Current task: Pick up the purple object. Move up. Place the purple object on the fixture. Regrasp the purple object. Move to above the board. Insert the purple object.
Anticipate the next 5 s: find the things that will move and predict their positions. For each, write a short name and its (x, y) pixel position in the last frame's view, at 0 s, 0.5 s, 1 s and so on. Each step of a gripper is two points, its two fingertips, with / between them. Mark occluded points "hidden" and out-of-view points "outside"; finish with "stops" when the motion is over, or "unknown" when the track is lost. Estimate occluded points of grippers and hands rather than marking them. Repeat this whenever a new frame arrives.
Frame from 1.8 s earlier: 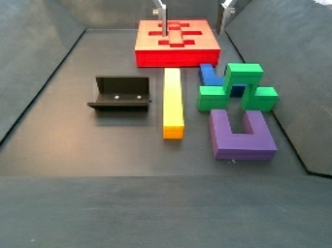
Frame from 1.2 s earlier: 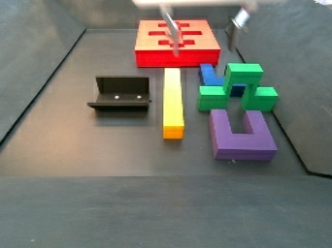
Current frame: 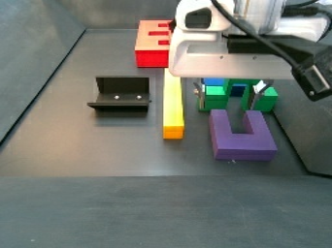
purple U-shaped block: (242, 136) (242, 136) (242, 136) (242, 136) (242, 134) (241, 133) (242, 133) (243, 132) (252, 114) (230, 108) (203, 114)
gripper: (201, 104)/(246, 107) (201, 112)/(244, 113) (190, 117)/(232, 117) (196, 119)/(236, 118) (206, 122)/(224, 122) (206, 121)/(224, 121) (206, 119)/(224, 120) (208, 118)/(226, 119) (212, 101)/(232, 102) (193, 92)/(214, 94) (173, 95)/(192, 99)

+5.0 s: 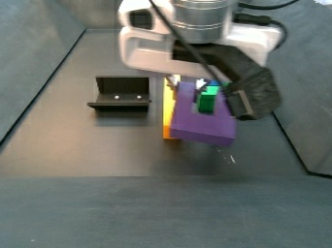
purple U-shaped block: (203, 114) (184, 99) (164, 86) (148, 75) (137, 65) (129, 68) (121, 76) (117, 80) stops
gripper: (173, 95)/(192, 99) (157, 78)/(176, 81) (139, 69)/(157, 71) (123, 59)/(141, 61) (111, 49)/(129, 50) (104, 48)/(122, 49) (95, 57)/(112, 58) (91, 63)/(108, 64) (81, 63)/(119, 65) (77, 60)/(116, 63) (79, 56)/(117, 59)

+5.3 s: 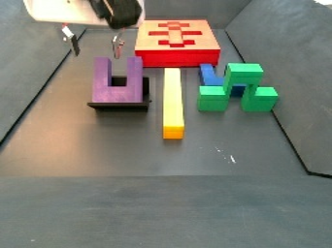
gripper: (75, 52)/(114, 55) (72, 48)/(111, 53) (69, 48)/(107, 52) (74, 48)/(112, 51) (76, 52)/(114, 54) (81, 61)/(118, 62) (85, 69)/(122, 70) (84, 69)/(121, 70) (94, 69)/(111, 69) (98, 68)/(115, 68) (97, 67)/(114, 68)

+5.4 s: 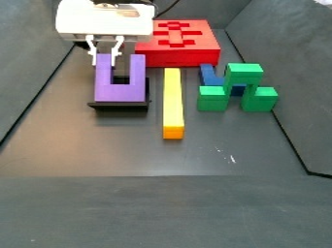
purple U-shaped block: (120, 79) (108, 15) hidden hidden hidden hidden hidden hidden (178, 1) (174, 2) (171, 3)
gripper: (94, 66)/(112, 66) outside outside outside outside outside outside outside outside outside outside

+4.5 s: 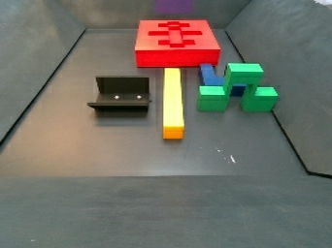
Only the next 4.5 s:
purple U-shaped block: (174, 2) (171, 3) (169, 2) (170, 2) (172, 4) (174, 6) (177, 8) (177, 11) (176, 12) (175, 15)
gripper: outside outside outside outside outside outside outside outside outside (157, 4)/(169, 4)

